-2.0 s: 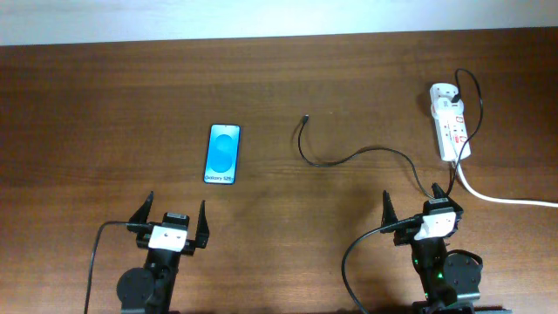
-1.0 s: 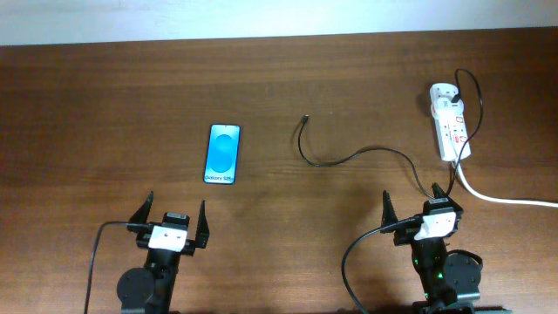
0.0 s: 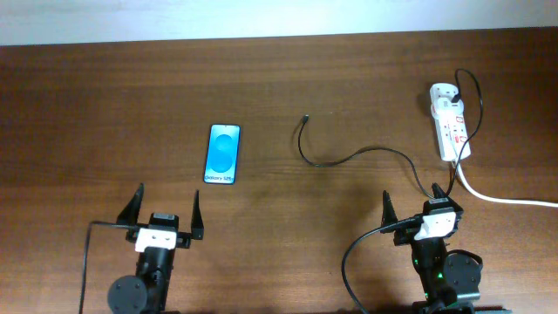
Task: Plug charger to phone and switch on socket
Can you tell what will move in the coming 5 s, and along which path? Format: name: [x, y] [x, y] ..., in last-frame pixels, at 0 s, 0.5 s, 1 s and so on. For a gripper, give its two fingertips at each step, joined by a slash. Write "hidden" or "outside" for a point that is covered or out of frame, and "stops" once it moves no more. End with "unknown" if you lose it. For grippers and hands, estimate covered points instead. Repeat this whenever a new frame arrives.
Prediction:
blue-screen smartphone: [222, 154] [222, 154] [222, 154] [222, 154] [224, 154] [224, 154] [225, 146] [228, 119] [241, 118] [255, 116] [276, 94]
robot's left gripper: [144, 186]/[195, 193] [146, 130]/[196, 140] [176, 106]/[216, 110] [202, 132]/[239, 134] [209, 152]/[246, 155] [208, 155]/[241, 156] [213, 147]/[241, 147] [214, 111]/[243, 110] [234, 114]/[262, 105] [249, 131]/[266, 102] [275, 107]/[280, 71]
robot's right gripper: [386, 192]/[432, 185] [386, 192]/[432, 185] [386, 192]/[432, 185] [386, 192]/[432, 184] [381, 192]/[427, 181] [373, 195]/[418, 180] [377, 193]/[421, 178] [370, 165]/[412, 155] [348, 158]/[381, 153] [354, 153]/[387, 155] [354, 153]/[388, 155]

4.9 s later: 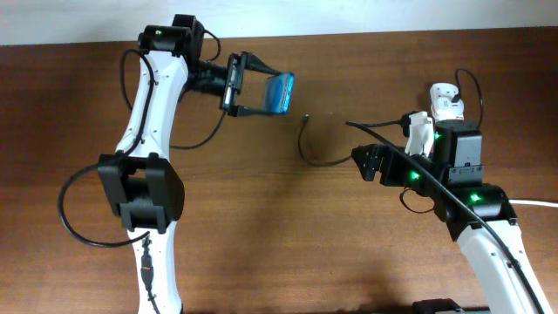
blue-screen smartphone: [278, 93] [269, 96] [257, 119] [268, 131] [282, 140] [284, 140] [297, 144] [351, 109] [364, 77] [362, 60] [350, 56]
robot's left gripper: [272, 111]/[279, 76] [264, 112]/[271, 78] [242, 137]/[257, 110] [263, 144]/[279, 118] [272, 148]/[290, 123] [275, 150]/[294, 125] [280, 124]/[281, 123] [310, 106]/[317, 102] [322, 83]/[326, 74] [348, 58]/[358, 41] [355, 47]/[361, 38]
robot's right gripper: [354, 153]/[388, 155] [352, 154]/[385, 157] [305, 134]/[327, 134] [285, 136]/[298, 140] [286, 137]/[298, 142] [289, 136]/[294, 138] [312, 129]/[312, 129] [429, 113]/[429, 114] [387, 76]/[387, 77] [383, 64]/[383, 64] [368, 63]/[368, 63]

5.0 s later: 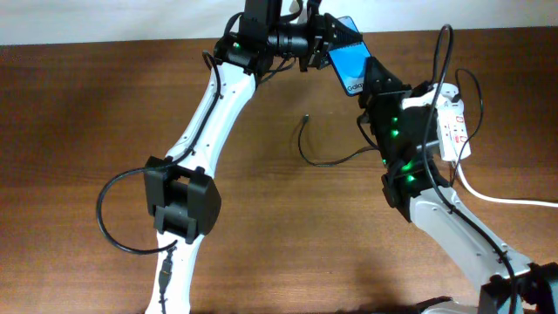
blue-screen smartphone: [350, 56] [344, 53] [331, 53] [272, 67] [254, 95] [244, 99] [248, 104] [258, 103] [268, 103] [273, 94] [310, 62]
black charging cable: [399, 154] [399, 154] [399, 154] [399, 154] [399, 154] [399, 154] [399, 154] [406, 157] [414, 161] [406, 160] [406, 156]
robot's left gripper: [355, 47]/[361, 38] [355, 37]/[356, 34] [352, 36]/[353, 34] [272, 53]/[273, 52] [265, 84]/[266, 83] [254, 89]/[255, 88] [260, 93]/[261, 92] [262, 96]/[263, 95] [274, 85]/[275, 84] [290, 81]/[290, 80] [334, 37]/[334, 36]
robot's right gripper: [368, 63]/[368, 63] [358, 63]/[357, 63] [340, 66]/[338, 75] [335, 99]/[351, 110] [304, 110]/[319, 115] [298, 122]/[307, 128] [293, 122]/[301, 127] [314, 118]/[314, 119] [342, 128]/[342, 128] [320, 145]/[320, 145] [306, 141]/[306, 141]

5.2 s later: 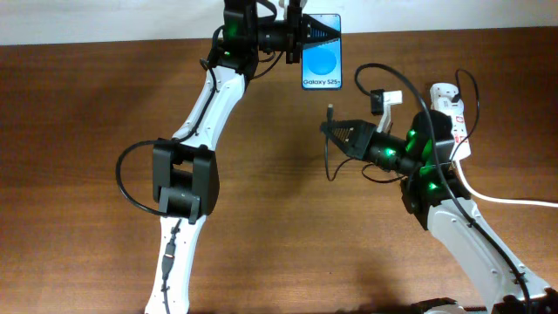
blue-screen smartphone: [322, 51] [334, 55] [335, 57] [337, 59] [339, 61] [338, 62] [338, 63] [338, 65] [338, 65] [337, 67] [312, 94]
robot's left gripper: [338, 37]/[338, 35] [349, 40]/[349, 38] [354, 43]/[354, 42] [354, 43]/[355, 42] [357, 45]/[358, 44] [357, 47]/[357, 46] [357, 48]/[357, 47] [356, 50]/[357, 49] [359, 51]/[359, 49] [357, 52]/[357, 51] [338, 59]/[338, 58]
robot's right gripper: [322, 127]/[322, 127] [328, 122]/[328, 122] [329, 121]/[329, 121] [329, 120]/[329, 120] [328, 121]/[328, 121] [327, 123]/[327, 123] [329, 123]/[329, 123] [329, 121]/[329, 121] [333, 121]/[333, 121] [335, 122]/[336, 122] [350, 116]/[356, 120]

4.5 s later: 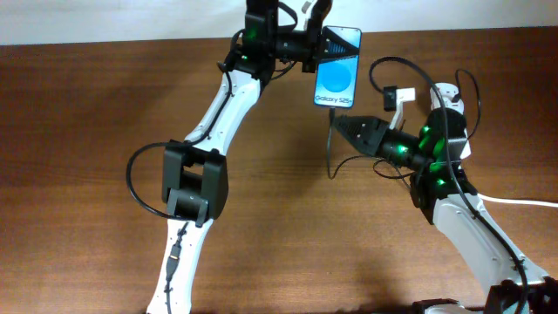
blue-screen smartphone: [337, 67] [310, 96] [286, 121] [272, 133] stops
black charging cable: [405, 154] [397, 161] [389, 166] [384, 169] stops
robot's left gripper: [355, 52]/[355, 51] [334, 60]/[334, 59] [287, 112]/[288, 111] [272, 123]/[285, 120] [248, 123]/[269, 120] [224, 60]/[256, 60] [217, 63]/[262, 64] stops
robot's right gripper: [336, 120]/[338, 120] [350, 116]/[356, 120] [349, 123]/[361, 128] [344, 123]/[358, 129] [344, 123]/[357, 129] [355, 130]/[372, 129] [532, 92]/[555, 106] [501, 102]/[517, 118] [471, 113]/[487, 129] [462, 115]/[480, 129] [461, 116]/[479, 130]

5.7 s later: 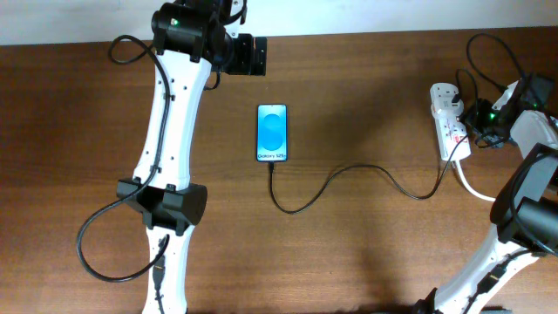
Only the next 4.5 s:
robot's left gripper: [217, 63]/[262, 64] [217, 63]/[262, 64] [217, 63]/[262, 64] [217, 63]/[262, 64] [217, 63]/[262, 64] [217, 63]/[262, 64] [217, 63]/[262, 64] [217, 63]/[262, 64] [217, 63]/[261, 64] [209, 97]/[252, 98]
robot's right gripper: [460, 117]/[478, 131] [458, 119]/[477, 134] [541, 59]/outside [442, 58]/[476, 64] [402, 133]/[456, 126] [410, 124]/[467, 114] [403, 175]/[458, 164] [375, 194]/[420, 183] stops

